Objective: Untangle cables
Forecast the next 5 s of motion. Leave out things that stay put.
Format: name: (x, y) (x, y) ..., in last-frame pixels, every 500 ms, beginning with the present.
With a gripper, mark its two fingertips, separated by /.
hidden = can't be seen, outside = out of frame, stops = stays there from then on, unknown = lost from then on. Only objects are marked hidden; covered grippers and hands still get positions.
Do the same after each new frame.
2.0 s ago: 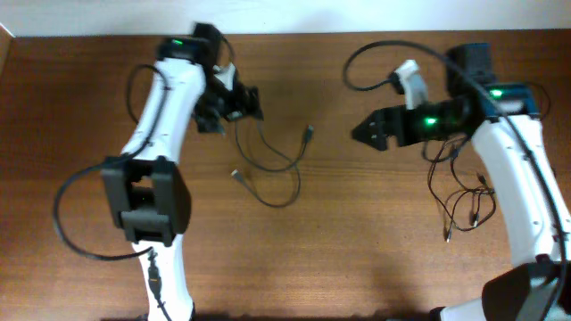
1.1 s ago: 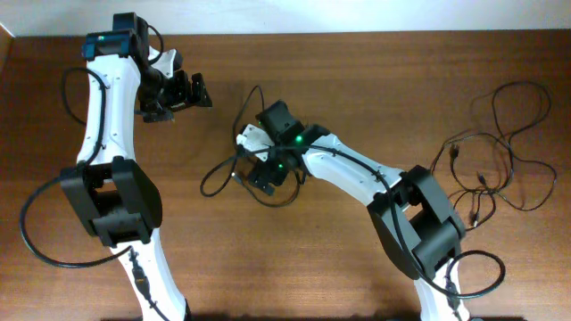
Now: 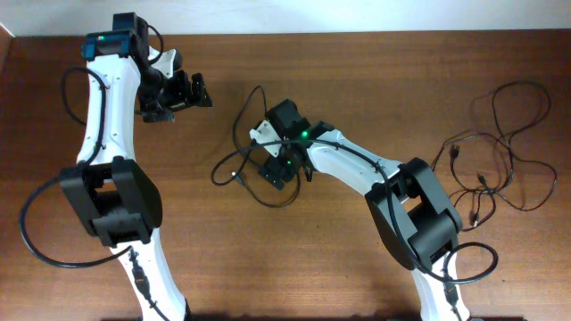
short black cable: (269, 155) (272, 162) (280, 164) (283, 168) (285, 165) (285, 163) (285, 162) (290, 165) (293, 169) (290, 171) (288, 172)
robot's right gripper: (266, 176)/(287, 148) (288, 178)/(289, 177) (287, 158)/(287, 158) (303, 159)/(303, 159) (289, 179)/(316, 159) (266, 221)/(285, 187) (272, 212)/(291, 178) (279, 202)/(282, 197) (272, 196)/(273, 195) (249, 192)/(270, 173) (262, 179)/(262, 179)

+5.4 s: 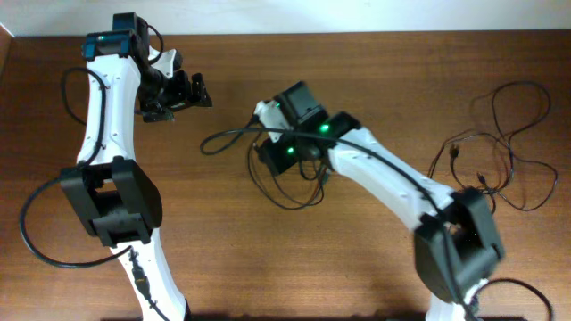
short black cable: (286, 173) (286, 174) (283, 171) (280, 166) (288, 168) (338, 168) (399, 170) (384, 165) stops
robot's right gripper: (261, 157)/(261, 157) (239, 178)/(259, 162) (240, 198)/(254, 183) (236, 185)/(253, 168) (245, 183)/(245, 183) (322, 113)/(323, 113) (375, 127)/(413, 123) (373, 128)/(415, 124) (373, 128)/(415, 124) (373, 128)/(415, 124) (392, 106)/(441, 101)

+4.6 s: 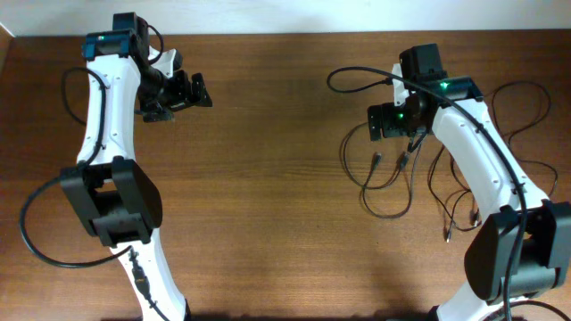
robot's left gripper: (175, 117)/(212, 104) (175, 117)/(212, 104) (175, 117)/(212, 104) (175, 117)/(212, 104) (175, 117)/(212, 104) (175, 117)/(212, 104) (175, 117)/(212, 104) (159, 95)/(201, 84) (124, 83)/(179, 78) (143, 101)/(200, 107) (179, 136)/(223, 142)
robot's right gripper: (373, 128)/(415, 124) (403, 103)/(457, 97) (446, 165)/(510, 160) (411, 187)/(465, 178) (397, 199)/(444, 191) stops

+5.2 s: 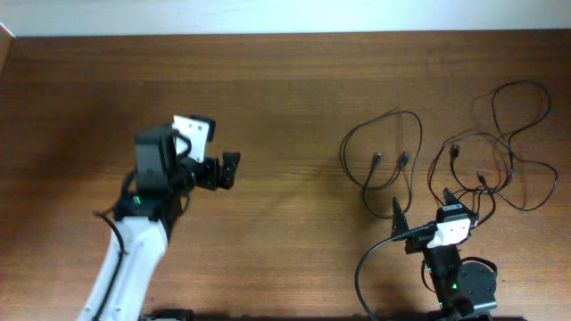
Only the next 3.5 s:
robot's left gripper: (198, 147)/(237, 156) (206, 189)/(245, 204) (191, 197)/(233, 210) (175, 192)/(222, 201) (170, 192)/(217, 199) stops

